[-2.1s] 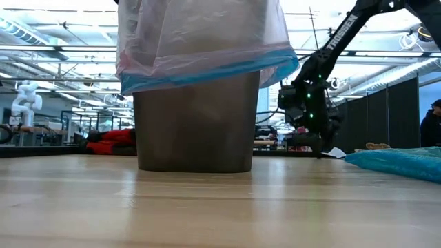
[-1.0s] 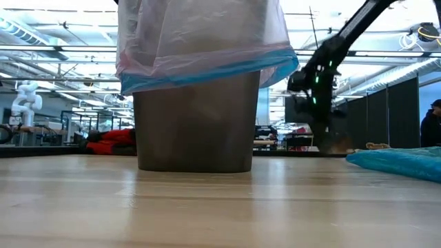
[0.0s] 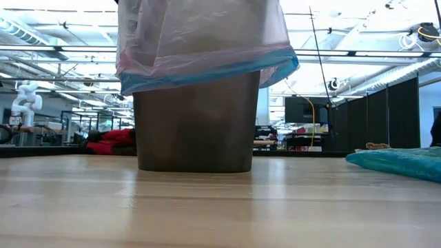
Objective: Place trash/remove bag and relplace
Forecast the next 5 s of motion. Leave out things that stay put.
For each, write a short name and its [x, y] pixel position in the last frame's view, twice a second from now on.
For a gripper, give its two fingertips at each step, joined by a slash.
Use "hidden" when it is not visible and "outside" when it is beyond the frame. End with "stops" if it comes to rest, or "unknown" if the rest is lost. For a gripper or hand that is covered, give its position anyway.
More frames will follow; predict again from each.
robot's right gripper: outside outside [301, 40]/[309, 45] [356, 114]/[362, 110] [362, 149]/[368, 143] [369, 150]/[369, 149] [279, 59]/[279, 59] outside outside [303, 36]/[312, 46] [374, 105]/[379, 106]

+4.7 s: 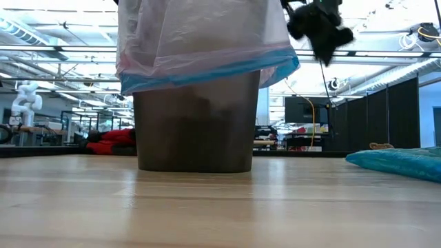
brown crumpled scrap: [381, 147] [381, 147] [372, 147] [354, 147] hidden hidden hidden hidden hidden hidden hidden
robot's left gripper: [173, 53]/[173, 53] [173, 52]/[173, 52] [172, 53]/[172, 53] [172, 53]/[172, 53] [170, 55]/[170, 55] [164, 58]/[164, 58] [166, 51]/[166, 51] [163, 55]/[163, 55] [151, 77]/[151, 77] [157, 78]/[158, 74] [155, 86]/[159, 73]
robot's right gripper: [319, 63]/[328, 69] [389, 123]/[394, 122] [396, 155]/[404, 152] [377, 166]/[383, 166] [302, 83]/[302, 83] outside [226, 2]/[228, 13] outside/[244, 14] outside outside outside

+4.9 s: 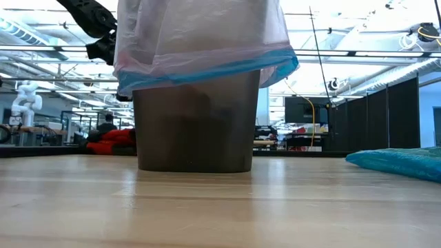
robot's left gripper: [157, 77]/[160, 64] [151, 93]/[155, 80] [154, 106]/[157, 98] [158, 89]/[158, 89] [155, 67]/[155, 67] [151, 82]/[154, 70] [157, 89]/[158, 86] [159, 78]/[159, 77] [132, 93]/[134, 85] [142, 90]/[144, 79] [145, 95]/[147, 83]

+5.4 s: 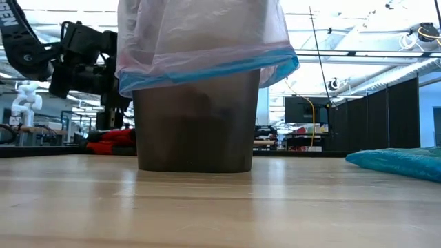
dark translucent trash bin: [196, 83] [198, 83] [196, 83] [194, 83] [182, 84] [164, 87] [152, 88] stops
pink trash bag with blue drawstring: [203, 42] [207, 43] [201, 36] [195, 29] [182, 29] [164, 33] [152, 36] [152, 36] [152, 36] [154, 34] [155, 33]
robot's left gripper: [154, 91]/[156, 79] [165, 62]/[165, 61] [165, 40]/[165, 40] [174, 7]/[174, 7] outside outside outside outside outside outside [157, 2]/[157, 2]
robot's right gripper: outside outside outside outside outside/[207, 16] [176, 18]/[175, 34] [178, 2]/[176, 16] [179, 10]/[176, 25] [177, 21]/[176, 28] [182, 6]/[182, 6] [187, 0]/[187, 0]

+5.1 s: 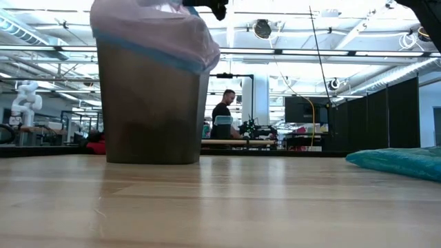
robot's left gripper: outside [140, 7]/[140, 7] [140, 8]/[140, 8] outside outside outside outside outside stops
robot's right gripper: [186, 3]/[186, 3] [187, 9]/[187, 9] outside outside outside [205, 15]/[216, 34] [239, 45]/[243, 53] [230, 40]/[233, 51] [225, 60]/[230, 73] [216, 65]/[219, 79] [217, 66]/[218, 83]

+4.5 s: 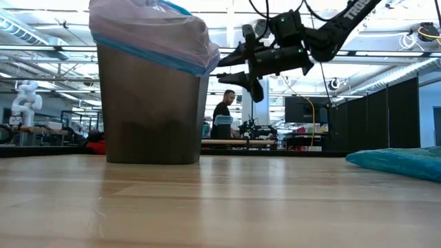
pink trash bag with blue drawstring: [155, 33] [155, 33] [153, 27] [152, 20] [158, 26] [156, 25] [149, 22] [146, 21] [147, 21] [149, 18] [148, 11]
robot's left gripper: outside outside outside outside outside outside outside [136, 11]/[139, 5] [141, 19]/[145, 12] [150, 15]/[150, 14] outside
robot's right gripper: [216, 65]/[219, 79] [217, 66]/[218, 83] [217, 23]/[212, 43] outside [248, 14]/[248, 39] [215, 29]/[217, 51] [210, 7]/[211, 25] [211, 4]/[210, 15] [211, 3]/[210, 14] [210, 1]/[210, 12] outside/[212, 5]

